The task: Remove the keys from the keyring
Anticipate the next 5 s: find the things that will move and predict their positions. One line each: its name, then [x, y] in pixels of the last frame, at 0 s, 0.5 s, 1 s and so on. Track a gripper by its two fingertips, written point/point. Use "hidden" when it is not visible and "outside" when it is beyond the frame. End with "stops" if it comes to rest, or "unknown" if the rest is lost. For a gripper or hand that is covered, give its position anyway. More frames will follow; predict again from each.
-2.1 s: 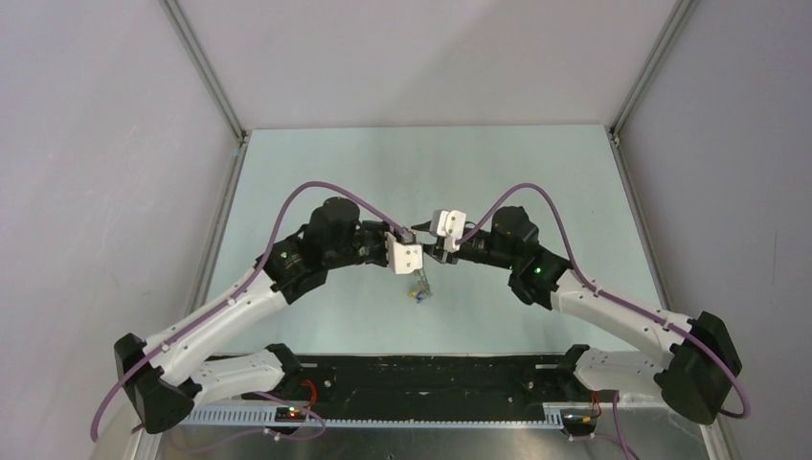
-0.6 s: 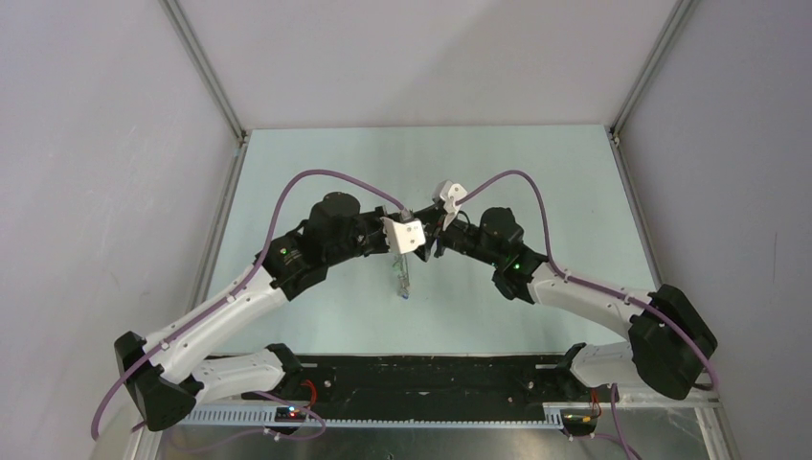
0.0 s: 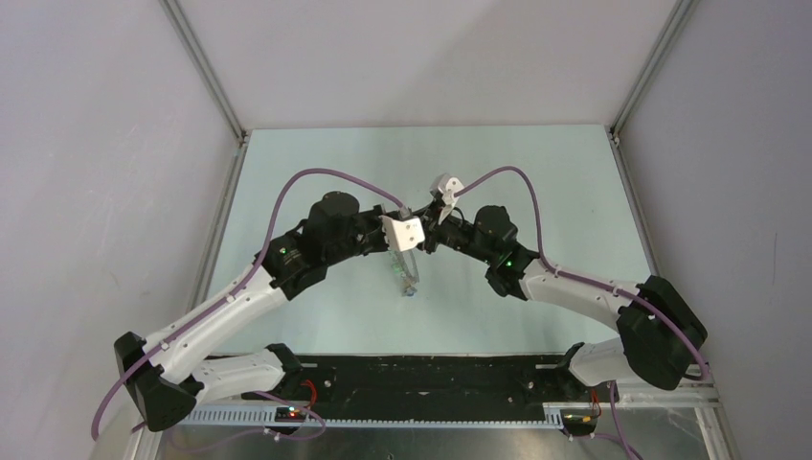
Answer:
large metal keyring with tagged keys: [406, 255] [405, 254] [391, 255] [402, 255] [408, 271] [411, 272] [411, 276] [406, 275] [410, 276] [419, 265] [417, 252]
robot's left gripper: [395, 219]/[395, 219] [393, 221]/[393, 221] [391, 223]/[391, 223] [396, 219]/[396, 219] [402, 235]/[402, 235] [405, 239]/[405, 239] [407, 241]/[407, 241] [407, 244]/[407, 244] [403, 241]/[403, 241] [406, 239]/[406, 239] [410, 238]/[410, 238]
robot's right gripper: [393, 223]/[396, 219] [398, 222]/[400, 218] [395, 231]/[399, 220] [416, 234]/[420, 221] [417, 229]/[419, 217] [411, 241]/[411, 231] [407, 253]/[406, 243] [406, 257]/[404, 250] [409, 248]/[409, 248] [416, 231]/[416, 231] [403, 227]/[403, 227]

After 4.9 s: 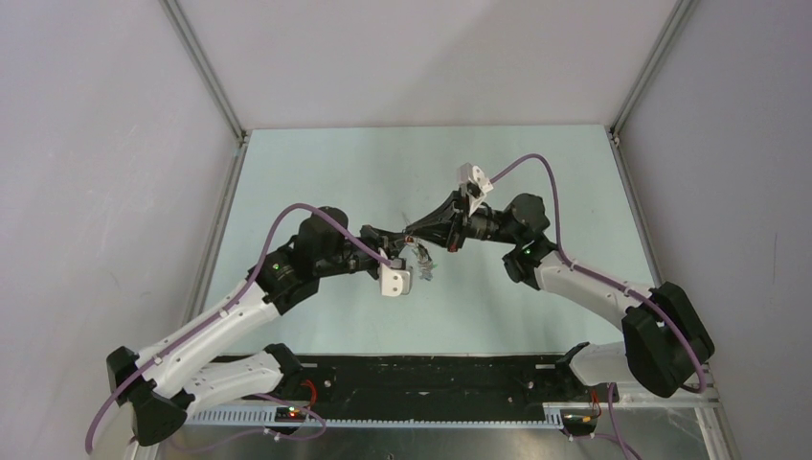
large metal keyring with tagged keys: [417, 253] [412, 248] [422, 260] [416, 264] [405, 277] [418, 271] [418, 276] [414, 277] [415, 277] [417, 273] [423, 267]
robot's right gripper: [405, 228]/[405, 228] [410, 219]/[410, 219] [424, 217]/[424, 217] [430, 225]/[432, 222] [428, 241]/[431, 227] [422, 243]/[424, 229] [419, 244]/[420, 231] [421, 237]/[423, 223] [421, 236]/[421, 222] [422, 246]/[421, 231] [418, 251]/[417, 237]

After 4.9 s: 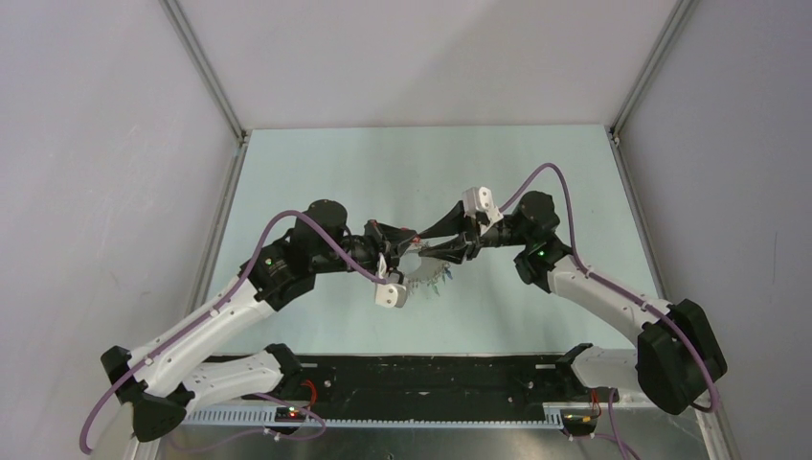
large metal keyring with tagged keys: [424, 267] [415, 272] [417, 273] [422, 271] [417, 271] [412, 273] [413, 276] [416, 272] [421, 261] [426, 263] [443, 263]
robot's right gripper: [418, 251]/[417, 236] [417, 254]/[415, 235] [424, 250]/[423, 231] [423, 263]/[421, 246] [427, 255]/[426, 238] [413, 252]/[412, 243] [413, 252]/[412, 250] [414, 240]/[414, 240] [427, 232]/[427, 232] [428, 228]/[428, 228] [456, 212]/[456, 212]

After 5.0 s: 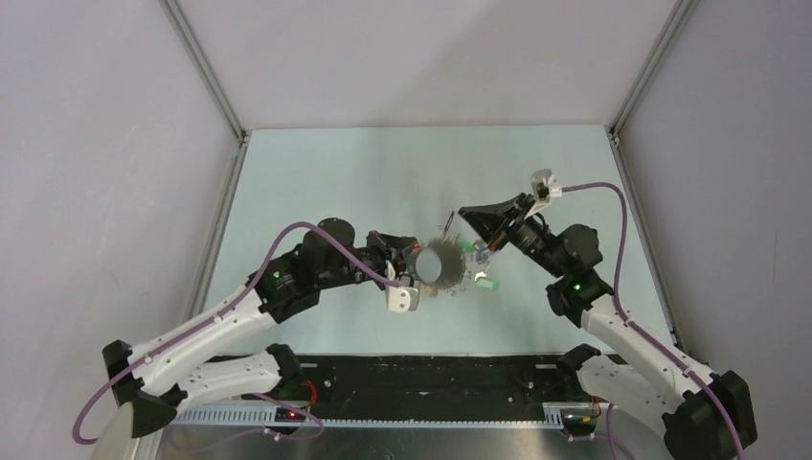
large metal keyring with tagged keys: [444, 263] [442, 267] [436, 272] [415, 271] [394, 269] [422, 256] [411, 251] [404, 251] [417, 260] stops
robot's left gripper: [417, 244]/[417, 244] [413, 253]/[413, 253] [418, 246]/[418, 246] [418, 238]/[418, 238] [411, 226]/[411, 226] [408, 217]/[408, 217] [401, 215]/[401, 215] [406, 227]/[406, 227] stops
robot's right gripper: [461, 208]/[461, 208] [455, 218]/[455, 217] [443, 242]/[445, 231] [427, 267]/[429, 254] [427, 270]/[431, 251] [426, 266]/[433, 242] [425, 259]/[434, 235] [421, 251]/[429, 229] [412, 242]/[418, 225] [410, 234]/[412, 229] [416, 234]/[416, 234]

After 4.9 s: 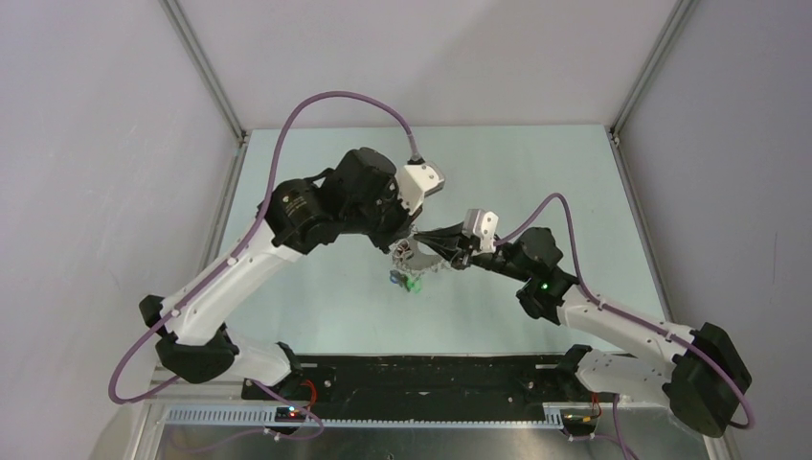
large metal keyring with tagged keys: [415, 259] [414, 267] [432, 253] [433, 254] [430, 259] [427, 259] [423, 265] [423, 265] [420, 260] [412, 262] [404, 255]
robot's right gripper: [415, 233]/[415, 233] [419, 241]/[419, 241] [433, 238]/[433, 238] [439, 234]/[439, 234] [433, 238]/[433, 238] [426, 243]/[426, 243] [425, 245]/[425, 245] [423, 247]/[423, 247] [418, 244]/[418, 244] [409, 237]/[409, 237] [404, 245]/[409, 231]

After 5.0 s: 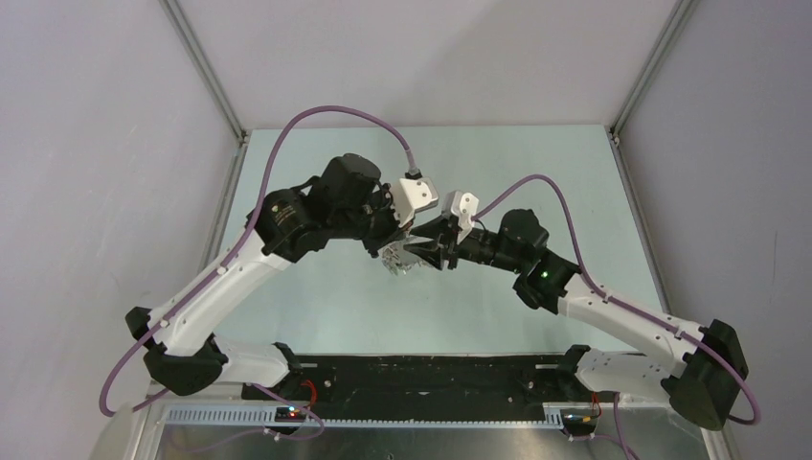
large metal keyring with tagged keys: [403, 254] [407, 258] [408, 281] [415, 277] [416, 291] [417, 286] [417, 273] [423, 285] [436, 277] [426, 299] [425, 303]
robot's left gripper: [404, 235]/[404, 235] [401, 238]/[401, 238] [395, 253]/[395, 253] [398, 255]/[398, 255] [404, 257]/[404, 257] [405, 255]/[405, 255] [403, 251]/[403, 251] [407, 253]/[407, 253] [412, 257]/[412, 257] [408, 260]/[408, 260] [405, 259]/[405, 259]
robot's right gripper: [404, 245]/[409, 231] [424, 247]/[429, 228] [421, 252]/[423, 232] [416, 262]/[414, 242] [410, 265]/[407, 253] [406, 262]/[406, 262] [413, 255]/[413, 255] [419, 250]/[419, 250] [426, 242]/[426, 242] [438, 237]/[440, 227] [435, 250]/[436, 240]

